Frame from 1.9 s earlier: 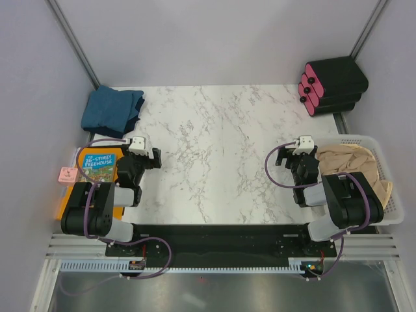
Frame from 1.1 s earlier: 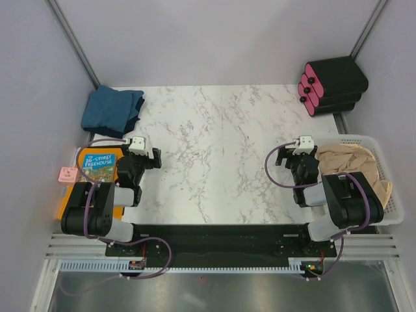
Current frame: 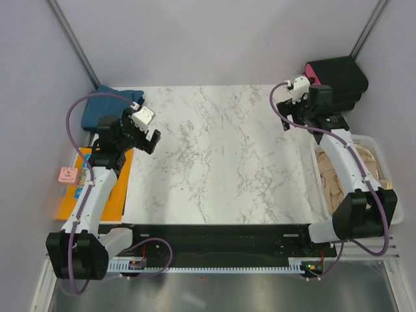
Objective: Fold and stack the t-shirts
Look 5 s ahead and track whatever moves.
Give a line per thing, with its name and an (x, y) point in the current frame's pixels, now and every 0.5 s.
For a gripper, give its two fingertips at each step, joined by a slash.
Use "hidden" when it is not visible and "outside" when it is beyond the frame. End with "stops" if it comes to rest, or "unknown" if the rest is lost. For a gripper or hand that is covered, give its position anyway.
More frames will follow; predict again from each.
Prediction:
tan t-shirt: (351, 174) (351, 174) (351, 174) (351, 174) (351, 144) (332, 104) (263, 101) (223, 139) (221, 144) stops
robot's left gripper: (141, 123)/(160, 137) (151, 120)/(164, 139) (167, 117)/(177, 138) (172, 121)/(181, 141) (173, 126)/(182, 145) (173, 123)/(183, 142) (171, 109)/(184, 126) (169, 110)/(183, 126) (180, 123)/(191, 141) (193, 131)/(201, 149) (202, 132)/(208, 150)
robot's right gripper: (283, 120)/(304, 110) (316, 151)/(336, 149) (330, 168)/(349, 171) (335, 174)/(336, 175) (361, 127)/(361, 127) (363, 71)/(363, 71) (269, 71)/(269, 71) (241, 109)/(255, 93) (256, 130)/(268, 115) (244, 150)/(253, 137) (240, 147)/(247, 136)

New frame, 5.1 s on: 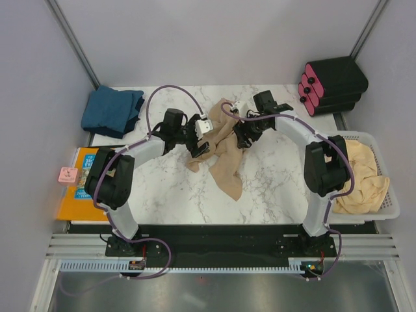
tan t-shirt: (221, 144) (222, 144) (222, 144) (222, 143) (222, 142) (222, 141) (222, 136) (223, 131) (221, 135) (211, 142) (209, 143)
robot's left gripper: (203, 132)/(209, 150) (207, 134)/(212, 152) (202, 129)/(209, 147) (200, 129)/(207, 146) (201, 129)/(206, 139) (205, 140)/(205, 140) (189, 129)/(189, 129) (167, 126)/(167, 126) (158, 135)/(158, 135) (134, 139)/(141, 152) (134, 125)/(145, 144)
robot's right gripper: (238, 147)/(245, 137) (235, 140)/(239, 135) (237, 137)/(237, 137) (238, 137)/(238, 137) (238, 137)/(238, 137) (240, 137)/(240, 137) (249, 130)/(249, 130) (267, 114)/(267, 114) (267, 115)/(267, 115) (286, 119)/(288, 116) (268, 131)/(272, 124)

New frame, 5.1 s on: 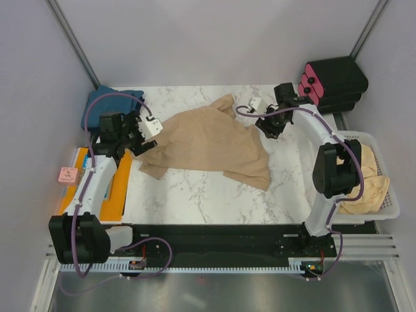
tan t-shirt: (209, 143) (209, 143) (209, 143) (209, 143) (209, 141) (210, 135) (211, 123) (213, 104) (220, 77) (217, 76) (218, 105)
robot's left gripper: (136, 122)/(148, 142) (156, 162)/(160, 183) (157, 168)/(160, 188) (161, 163)/(163, 181) (163, 169)/(163, 169) (163, 158)/(163, 158) (148, 122)/(148, 122) (136, 75)/(136, 75) (122, 34)/(122, 34) (117, 30)/(117, 30) (116, 49)/(116, 49)
robot's right gripper: (266, 137)/(270, 129) (264, 163)/(266, 152) (256, 177)/(256, 163) (253, 176)/(254, 163) (252, 175)/(253, 166) (258, 160)/(258, 160) (292, 105)/(292, 105) (298, 69)/(298, 69) (311, 28)/(311, 28) (321, 16)/(321, 16) (319, 28)/(319, 28)

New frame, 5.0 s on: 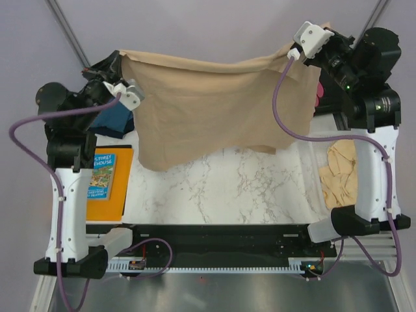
tan t-shirt: (218, 105) (219, 114) (219, 97) (217, 115) (222, 143) (223, 148) (223, 147) (224, 142) (224, 140) stops
robot's left gripper: (121, 51)/(121, 51) (138, 33)/(138, 33) (116, 13)/(116, 13) (158, 154)/(158, 154) (159, 169)/(159, 169) (158, 185)/(158, 185) (154, 189)/(154, 189) (152, 180)/(152, 180) (151, 170)/(151, 170) (151, 164)/(151, 164) (152, 160)/(152, 160)
robot's right gripper: (315, 30)/(315, 30) (294, 26)/(294, 26) (322, 2)/(322, 2) (281, 152)/(281, 152) (278, 170)/(278, 170) (281, 182)/(281, 182) (282, 180)/(282, 180) (280, 168)/(280, 168) (277, 159)/(277, 159) (275, 153)/(275, 153) (274, 148)/(274, 148)

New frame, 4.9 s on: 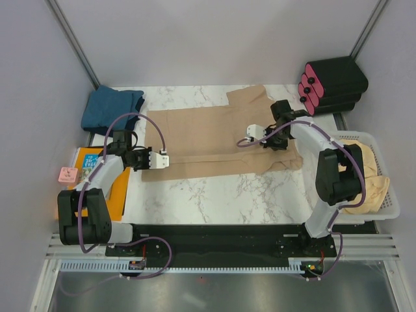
robot's left gripper: (152, 161)/(152, 161) (152, 158)/(152, 158) (149, 147)/(150, 155) (144, 142)/(145, 150) (152, 176)/(151, 184) (153, 181)/(152, 184) (152, 182)/(152, 182) (150, 184)/(150, 184) (147, 188)/(147, 188) (147, 179)/(147, 190) (146, 162)/(148, 178)
robot's right gripper: (274, 149)/(274, 149) (273, 146)/(273, 146) (273, 144)/(275, 129) (287, 141)/(290, 127) (287, 176)/(289, 164) (287, 170)/(290, 159) (289, 168)/(289, 167) (290, 172)/(290, 172) (293, 177)/(293, 176) (294, 190)/(295, 174) (294, 181)/(295, 162)

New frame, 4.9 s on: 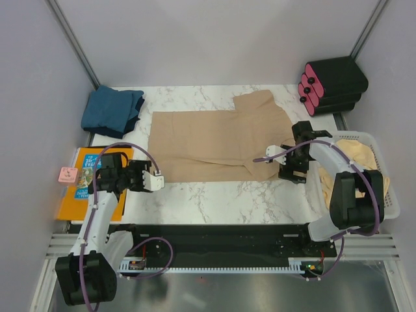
robot's left gripper: (146, 164)/(147, 179) (146, 155)/(149, 172) (147, 153)/(151, 169) (148, 154)/(152, 171) (148, 152)/(152, 168) (149, 152)/(153, 168) (150, 154)/(154, 170) (151, 155)/(155, 171) (149, 155)/(153, 171) (154, 169)/(155, 182) (157, 173)/(157, 188)
robot's right gripper: (294, 183)/(295, 164) (290, 171)/(293, 153) (274, 170)/(275, 153) (277, 175)/(276, 160) (276, 172)/(276, 159) (276, 165)/(276, 164) (273, 150)/(273, 150) (271, 137)/(271, 137) (276, 137)/(279, 124) (286, 156)/(288, 150) (286, 177)/(286, 166)

